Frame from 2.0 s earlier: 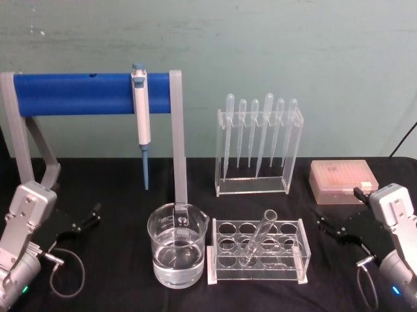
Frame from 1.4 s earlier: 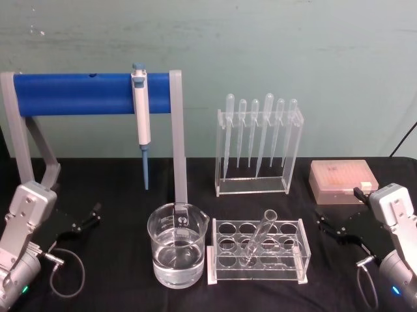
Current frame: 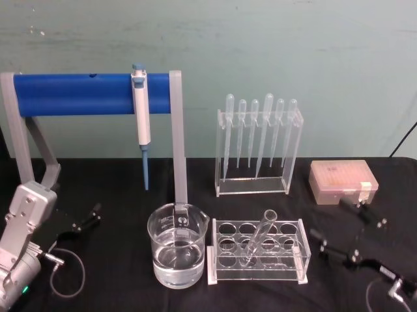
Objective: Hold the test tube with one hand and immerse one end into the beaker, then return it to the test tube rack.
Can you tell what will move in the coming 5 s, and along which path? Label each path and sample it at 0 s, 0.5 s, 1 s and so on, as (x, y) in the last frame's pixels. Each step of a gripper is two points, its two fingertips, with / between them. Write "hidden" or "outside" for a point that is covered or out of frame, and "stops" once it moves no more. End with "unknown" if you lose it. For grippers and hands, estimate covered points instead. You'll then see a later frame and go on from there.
glass test tube: (257, 238) (257, 238) (257, 238) (257, 238) (257, 238) (257, 238) (258, 238) (258, 230) (256, 211) (248, 187) (221, 171)
robot's right gripper: (311, 236)/(340, 204) (273, 259)/(293, 220) (255, 252)/(273, 213) (245, 246)/(262, 207) (242, 245)/(259, 206) (244, 238)/(256, 211) (250, 230)/(254, 220) (250, 224)/(254, 215) (246, 201)/(250, 192) (239, 175)/(242, 166) (207, 156)/(210, 147)

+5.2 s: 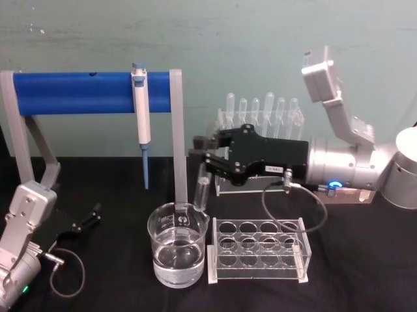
glass test tube: (206, 167) (187, 181) (181, 205) (181, 214) (181, 220) stops
robot's right gripper: (191, 155)/(195, 145) (173, 171)/(176, 161) (167, 198)/(169, 188) (168, 208)/(170, 199) (167, 213)/(170, 204) stops

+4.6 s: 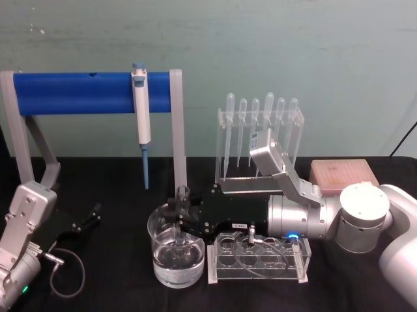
glass test tube: (180, 222) (180, 222) (180, 222) (180, 222) (180, 222) (180, 222) (181, 213) (181, 200) (186, 183) (209, 170) (244, 179)
robot's right gripper: (167, 216)/(170, 206) (167, 216)/(170, 206) (167, 216)/(170, 206) (167, 216)/(170, 206) (167, 216)/(170, 206) (167, 216)/(170, 206) (167, 215)/(169, 205) (168, 197)/(170, 186) (169, 171)/(172, 161) (193, 156)/(196, 145) (236, 171)/(238, 161)

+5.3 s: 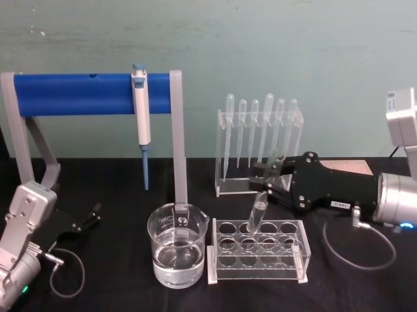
glass test tube: (264, 193) (268, 203) (265, 209) (263, 215) (261, 223) (259, 230) (259, 233) (259, 235) stops
robot's right gripper: (253, 183)/(256, 172) (256, 194)/(259, 184) (253, 204)/(257, 194) (251, 207)/(254, 197) (248, 214)/(251, 204) (248, 223)/(251, 213) (248, 228)/(251, 218) (248, 230)/(251, 220) (246, 233)/(251, 216) (242, 232)/(254, 194) (253, 199)/(274, 153)

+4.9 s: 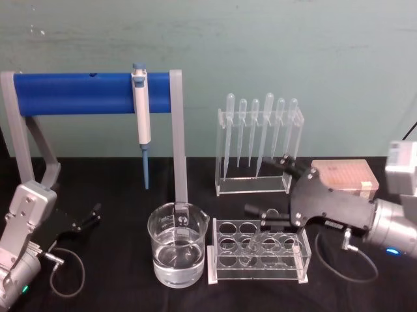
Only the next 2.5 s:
robot's right gripper: (247, 209)/(265, 163) (292, 175)/(325, 149) (288, 192)/(321, 176) stops

